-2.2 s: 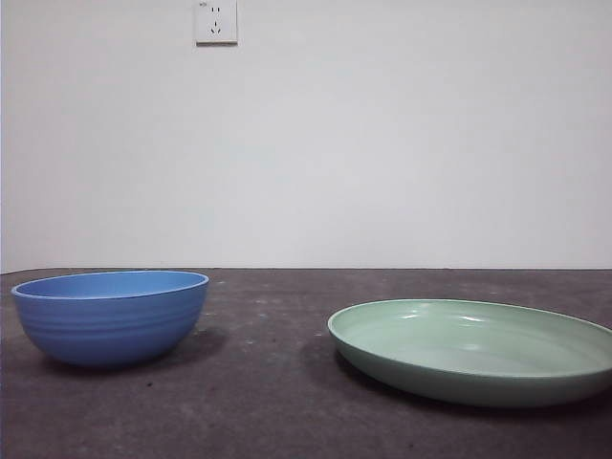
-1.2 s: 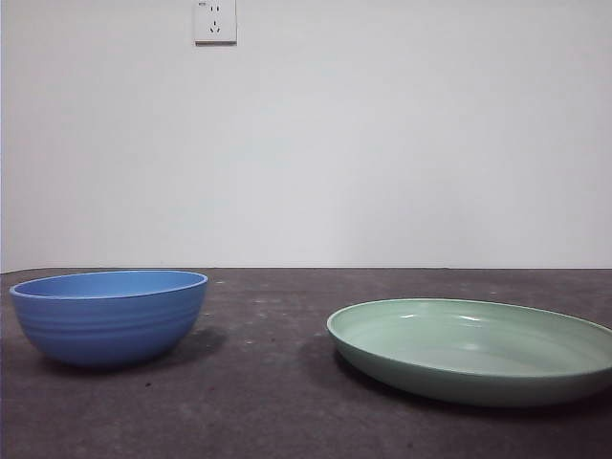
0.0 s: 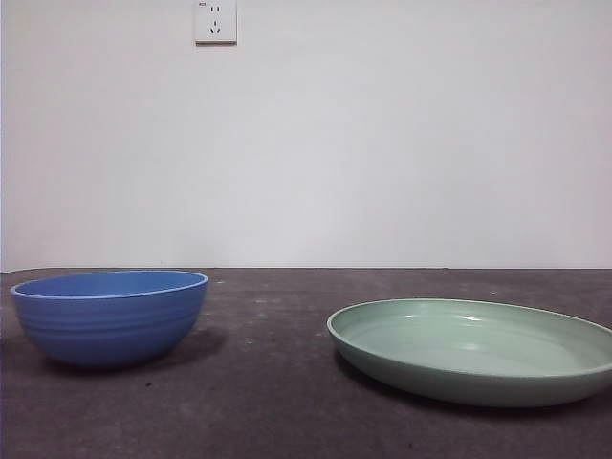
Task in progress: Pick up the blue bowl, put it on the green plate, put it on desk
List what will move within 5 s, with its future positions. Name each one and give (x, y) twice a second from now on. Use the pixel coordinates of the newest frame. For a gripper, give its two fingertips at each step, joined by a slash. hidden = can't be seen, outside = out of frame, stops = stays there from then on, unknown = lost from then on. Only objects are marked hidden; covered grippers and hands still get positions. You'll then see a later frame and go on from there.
blue bowl: (109, 317) (109, 317) (109, 317) (109, 317) (109, 317) (109, 317) (109, 317) (107, 315) (126, 279) (225, 217) (362, 213)
left gripper: outside outside (71, 27)/(0, 55) (68, 56)/(0, 85) (87, 126)/(0, 155) (88, 250)/(0, 278) (77, 301)/(6, 323) (46, 329)/(25, 338) (64, 296)/(57, 301) (163, 221)/(155, 225) (298, 217)/(290, 221)
right gripper: outside outside (598, 25)/(610, 48) (581, 8)/(610, 30) (580, 8)/(610, 30) (580, 8)/(610, 30) (580, 8)/(610, 30) (580, 8)/(610, 30) (587, 5)/(610, 27) (599, 1)/(610, 23) outside

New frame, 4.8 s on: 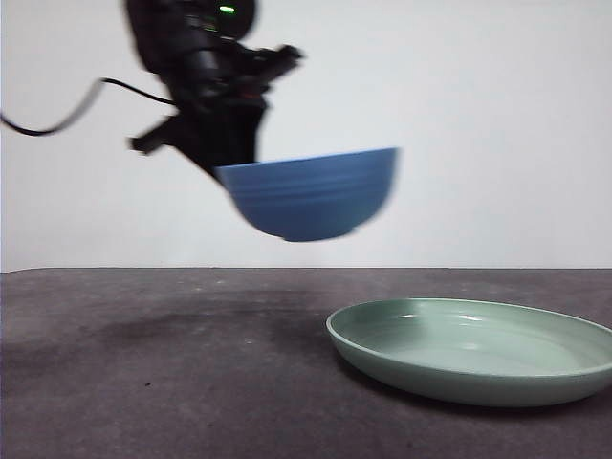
blue bowl: (309, 193) (426, 238) (465, 289) (466, 316) stops
left gripper: (249, 197)/(241, 201) (357, 242)/(350, 246) (391, 290)/(384, 294) (398, 284)/(369, 294) (390, 155)/(299, 182) (339, 0)/(248, 18) outside outside outside outside outside

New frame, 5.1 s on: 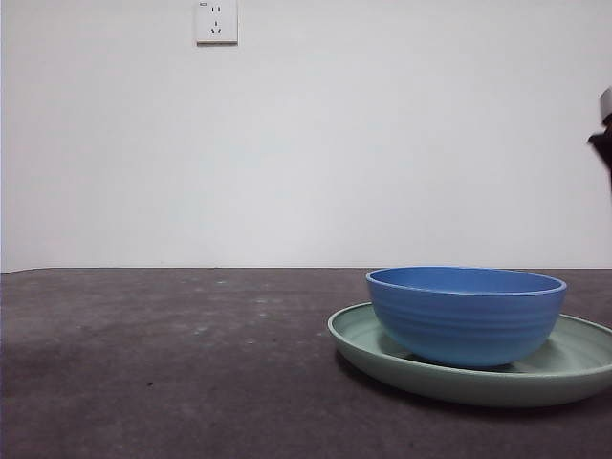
blue bowl: (466, 316) (466, 316) (466, 316) (459, 315) (424, 265) (313, 283) (279, 314) stops
green plate: (475, 352) (475, 352) (475, 352) (472, 353) (440, 299) (323, 319) (286, 349) stops
right gripper: (610, 256)/(610, 277) (575, 326)/(610, 344) (565, 326)/(603, 335) (570, 349)/(581, 351) (527, 285)/(537, 287) (425, 306)/(435, 307) (382, 324)/(405, 328) (390, 237)/(446, 266) (481, 0)/(542, 19) outside outside

